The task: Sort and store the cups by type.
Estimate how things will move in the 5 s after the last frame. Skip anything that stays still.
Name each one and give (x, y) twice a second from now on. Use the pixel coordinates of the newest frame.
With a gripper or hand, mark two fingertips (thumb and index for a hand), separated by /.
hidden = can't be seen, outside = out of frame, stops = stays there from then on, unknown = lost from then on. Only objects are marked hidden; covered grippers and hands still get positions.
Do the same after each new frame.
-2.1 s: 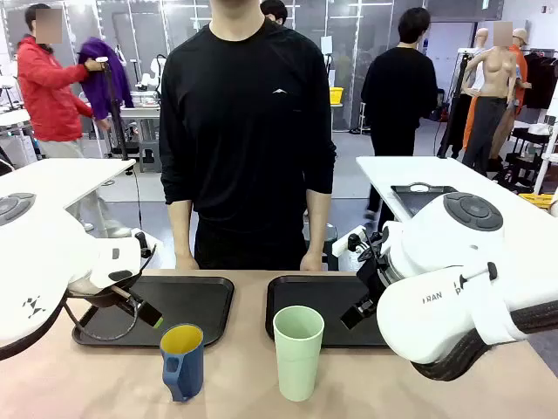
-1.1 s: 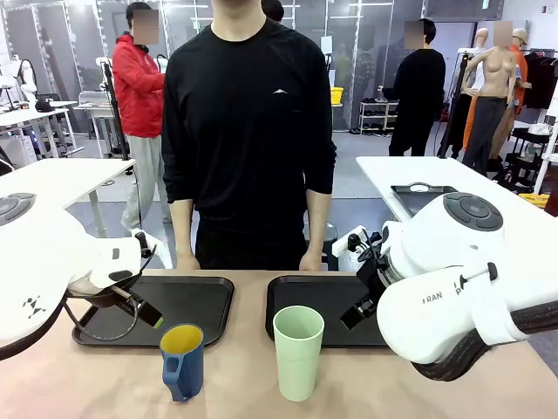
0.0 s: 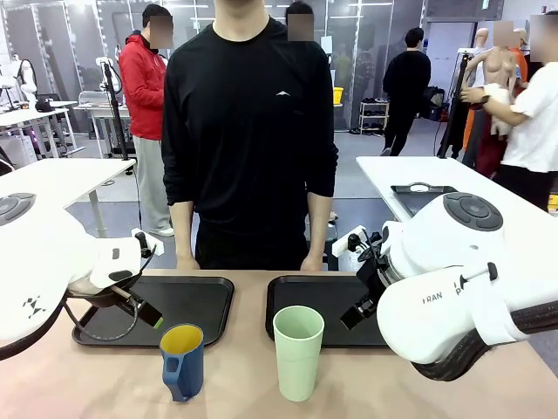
hand on the left: (198, 277)/(191, 288) (197, 277)/(190, 288) (196, 277)/(189, 288) (196, 277)/(189, 288) (196, 277)/(189, 288) (195, 276)/(188, 287) (195, 277)/(188, 288) (194, 276)/(187, 288) (191, 274)/(184, 286) (188, 272)/(181, 284) (181, 271)/(174, 283)
hand on the right: (303, 278)/(310, 289) (302, 277)/(309, 289) (300, 276)/(307, 287) (299, 274)/(306, 285) (299, 273)/(306, 285) (298, 273)/(305, 285) (296, 273)/(303, 285) (294, 270)/(302, 283) (284, 255)/(300, 277) (275, 239)/(297, 271) (270, 235)/(292, 267)
robot's left gripper: (157, 323)/(130, 304) (160, 319)/(132, 299) (166, 276)/(134, 257) (178, 264)/(145, 239) (165, 261)/(131, 238) (115, 280)/(81, 266) (96, 303)/(60, 292) stops
robot's right gripper: (376, 301)/(347, 322) (383, 292)/(352, 314) (385, 242)/(346, 269) (389, 222)/(350, 255) (402, 217)/(363, 249) (456, 235)/(416, 255) (473, 276)/(433, 289) (476, 280)/(436, 291) stops

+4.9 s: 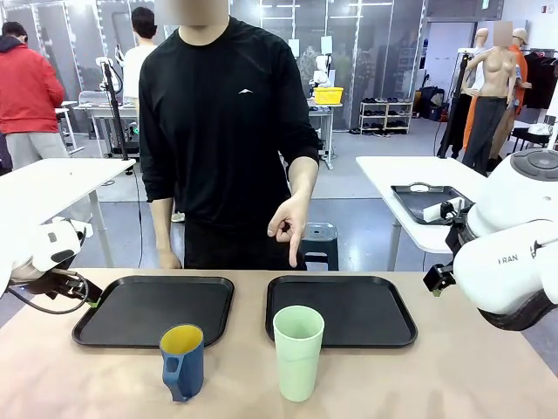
hand on the left: (180, 271)/(173, 282) (185, 274)/(178, 285) (197, 275)/(190, 286) stops
hand on the right: (270, 235)/(293, 266) (269, 236)/(289, 269) (270, 242)/(288, 275) (269, 240)/(285, 272) (270, 239)/(288, 272) (271, 240)/(289, 272) (268, 240)/(286, 272) stops
robot's right gripper: (476, 280)/(435, 291) (476, 280)/(435, 291) (461, 269)/(427, 289) (444, 266)/(432, 300) (457, 272)/(460, 310) (456, 274)/(459, 312) (441, 298)/(448, 334) (405, 314)/(418, 351) (385, 308)/(396, 341) (376, 310)/(390, 340) (375, 310)/(388, 339)

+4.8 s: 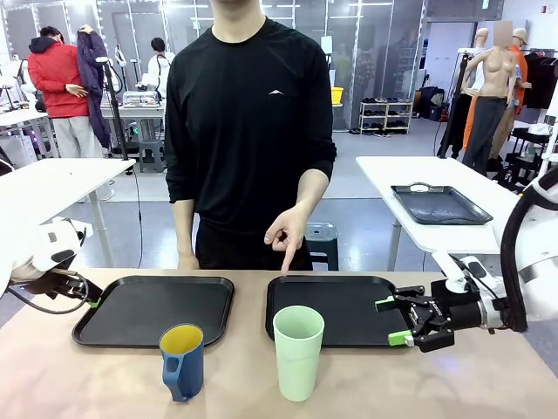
robot's right gripper: (376, 309)/(388, 338) (371, 312)/(385, 342) (342, 325)/(357, 356) (321, 331)/(336, 362) (307, 333)/(321, 364) (299, 335)/(313, 367) (291, 331)/(304, 362) (286, 338)/(300, 370) (282, 343)/(297, 374) (278, 347)/(292, 379) (275, 351)/(286, 375)

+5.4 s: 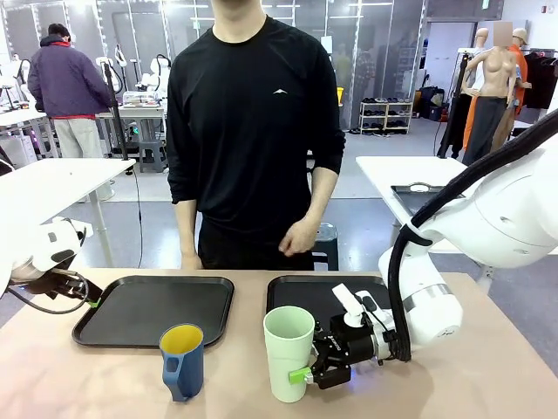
light green cup: (289, 353) (290, 344) (291, 335) (292, 329) (292, 329) (292, 329) (293, 327) (294, 326) (313, 299) (344, 253) (350, 243)
hand on the left: (202, 275)/(195, 286) (203, 275)/(196, 286) (204, 275)/(197, 286) (204, 274)/(197, 286) (203, 273)/(196, 284) (201, 271)/(194, 282) (196, 269)/(189, 280) (192, 267)/(185, 278) (194, 266)/(187, 278) (202, 266)/(195, 278) (205, 268)/(198, 280)
hand on the right: (281, 250)/(288, 255) (290, 257)/(297, 264) (300, 265)/(307, 274) (304, 270)/(312, 279) (298, 212)/(306, 217) (289, 106)/(296, 104) (285, 156)/(297, 167) (281, 205)/(297, 231) (280, 226)/(297, 257) (281, 228)/(297, 260) (281, 230)/(296, 262)
robot's right gripper: (275, 349)/(288, 377) (273, 337)/(287, 367) (277, 326)/(291, 357) (277, 326)/(291, 358) (277, 327)/(291, 358) (277, 327)/(291, 358) (277, 327)/(291, 358) (277, 326)/(291, 358) (301, 299)/(310, 327) (340, 246)/(342, 267) (341, 241)/(341, 259)

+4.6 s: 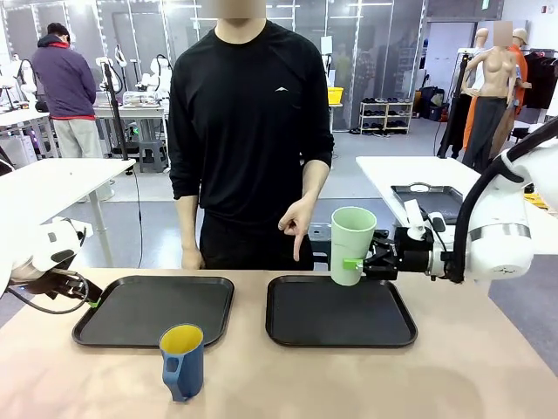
light green cup: (350, 244) (350, 243) (349, 249) (347, 259) (344, 270) (343, 278) stops
hand on the right: (281, 229)/(296, 260) (281, 230)/(296, 263) (280, 231)/(295, 264) (280, 232)/(294, 264) (279, 233)/(294, 265) (280, 234)/(293, 261) (290, 246)/(298, 252) (310, 268)/(317, 276) (309, 269)/(316, 279) stops
robot's right gripper: (341, 243)/(342, 263) (341, 241)/(342, 260) (340, 248)/(341, 267) (337, 270)/(338, 287) (336, 275)/(336, 292) (337, 276)/(338, 294) (338, 276)/(338, 294) (344, 277)/(344, 294) (359, 279)/(362, 296) (380, 277)/(383, 293) (381, 276)/(384, 292)

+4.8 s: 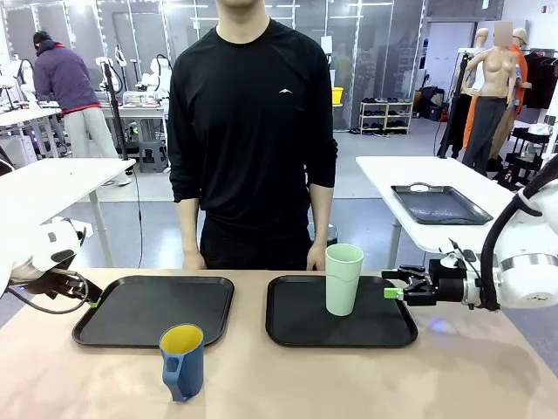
hand on the left: (206, 271)/(199, 283) (206, 271)/(199, 283) (206, 271)/(199, 283) (206, 271)/(199, 283) (205, 271)/(198, 283) (205, 271)/(198, 283) (204, 271)/(197, 283) (195, 235)/(186, 247) (188, 203)/(174, 224) (194, 248)/(179, 286) (193, 253)/(179, 292)
hand on the right: (308, 270)/(315, 280) (307, 270)/(314, 280) (307, 270)/(314, 280) (307, 270)/(314, 280) (307, 270)/(314, 280) (306, 270)/(313, 280) (306, 270)/(313, 280) (305, 270)/(312, 280) (304, 268)/(311, 276) (304, 264)/(311, 267) (304, 262)/(311, 263)
robot's right gripper: (381, 276)/(384, 292) (381, 276)/(384, 292) (381, 276)/(384, 293) (381, 276)/(384, 293) (397, 281)/(401, 304) (440, 290)/(444, 322) (442, 295)/(446, 328) stops

